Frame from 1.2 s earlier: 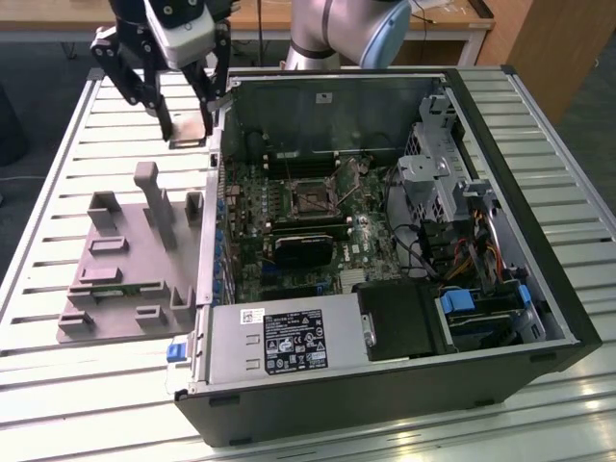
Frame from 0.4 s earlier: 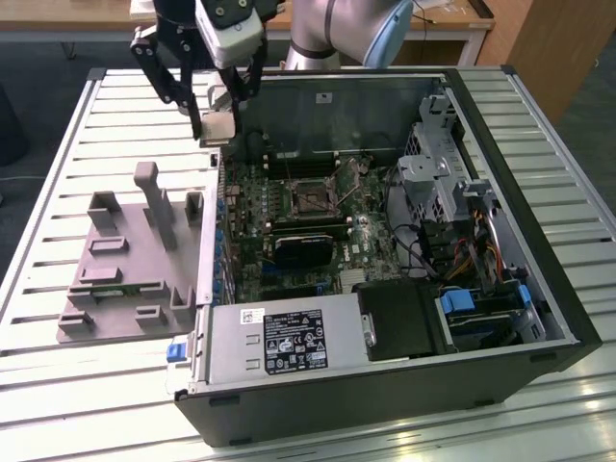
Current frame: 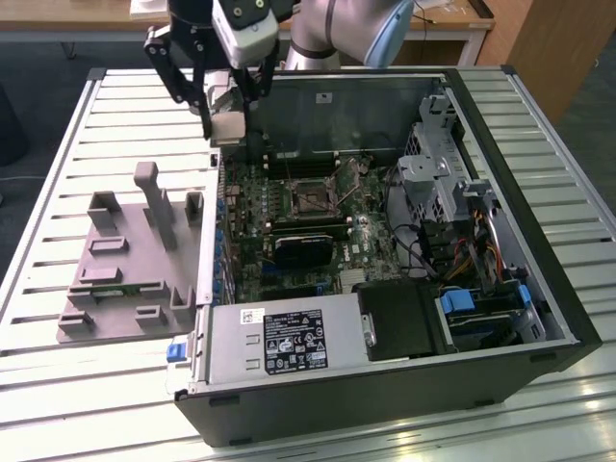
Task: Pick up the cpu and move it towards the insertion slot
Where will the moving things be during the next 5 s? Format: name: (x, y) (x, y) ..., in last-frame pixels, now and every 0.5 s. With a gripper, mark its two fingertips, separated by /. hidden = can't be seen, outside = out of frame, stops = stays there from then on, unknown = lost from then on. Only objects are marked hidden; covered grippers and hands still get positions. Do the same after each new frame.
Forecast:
square silver CPU: (228, 128) (245, 127) (262, 127) (279, 126) (295, 126) (313, 125) (324, 124) (325, 122) (324, 118) (323, 114) (324, 110)
black two-finger gripper: (208, 137)/(247, 132) (225, 136)/(265, 131) (242, 135)/(282, 131) (260, 134)/(299, 131) (275, 133)/(314, 130) (294, 133)/(333, 130) (305, 131)/(343, 129) (306, 128)/(344, 127) (306, 125)/(342, 123) (306, 121)/(342, 119) (307, 117)/(342, 115)

